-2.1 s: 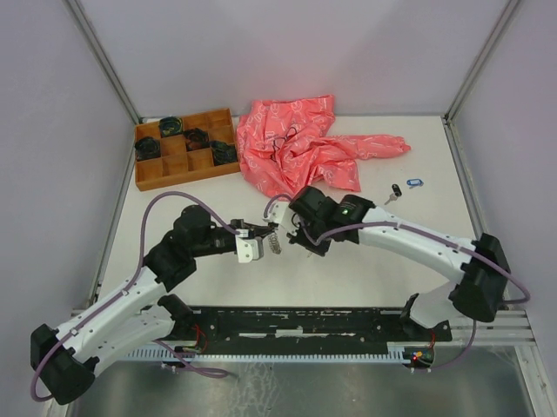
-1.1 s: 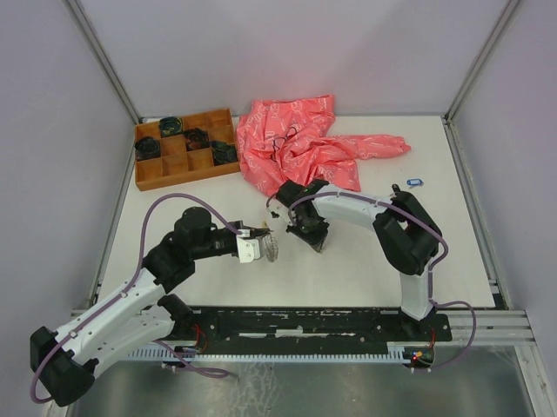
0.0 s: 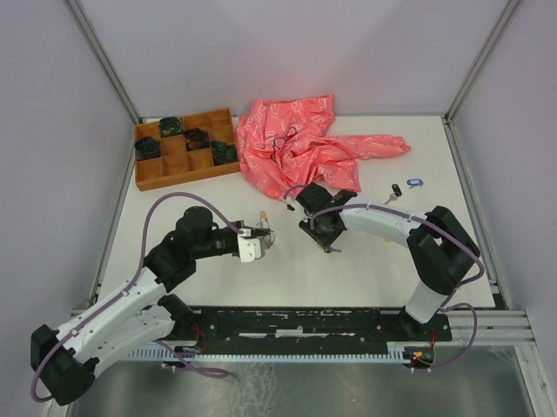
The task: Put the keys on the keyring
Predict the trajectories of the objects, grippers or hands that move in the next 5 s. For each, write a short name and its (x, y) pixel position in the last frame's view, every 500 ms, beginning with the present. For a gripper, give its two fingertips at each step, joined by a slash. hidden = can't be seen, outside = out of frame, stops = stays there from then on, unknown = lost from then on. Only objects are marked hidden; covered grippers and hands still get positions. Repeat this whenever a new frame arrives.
large metal keyring with small rings: (266, 232) (271, 244) (276, 248) (275, 246) (276, 243) (279, 243) stops
key with yellow tag: (328, 248) (328, 248) (328, 248) (323, 241) (318, 240) (306, 246) (297, 244) (290, 239) (290, 237) stops
robot's left gripper: (270, 231)/(270, 231) (270, 232)/(270, 232) (271, 232)/(271, 232) (271, 232)/(271, 232) (274, 235)/(274, 235) (278, 239)/(278, 239) (281, 241)/(281, 241) (283, 237)/(283, 237) stops
robot's right gripper: (324, 246)/(329, 240) (326, 246)/(329, 243) (327, 248)/(329, 247) (327, 242)/(327, 242) (323, 232)/(323, 232) (308, 240)/(308, 240) (296, 236)/(296, 236) (291, 237)/(291, 237) stops

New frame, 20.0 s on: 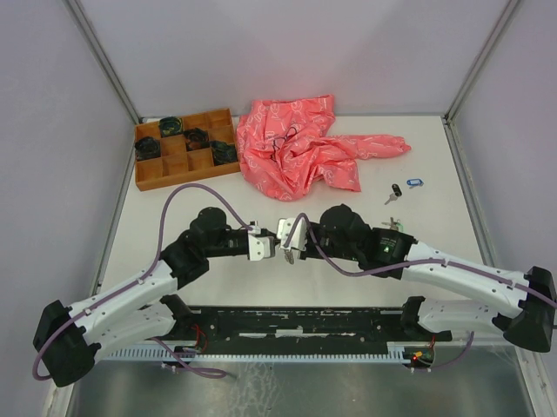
large metal keyring with small rings: (288, 246) (292, 248) (292, 248) (295, 255) (294, 258) (293, 255) (294, 254) (297, 254) stops
robot's left gripper: (289, 239)/(289, 239) (293, 240)/(293, 240) (294, 240)/(294, 240) (297, 247)/(297, 247) (294, 250)/(294, 250) (294, 247)/(294, 247) (295, 246)/(295, 246) (298, 245)/(298, 245) stops
robot's right gripper: (292, 238)/(292, 238) (296, 239)/(296, 239) (297, 239)/(297, 239) (300, 247)/(300, 245) (302, 244)/(302, 237) (303, 253)/(303, 248) (301, 245)/(301, 245) stops

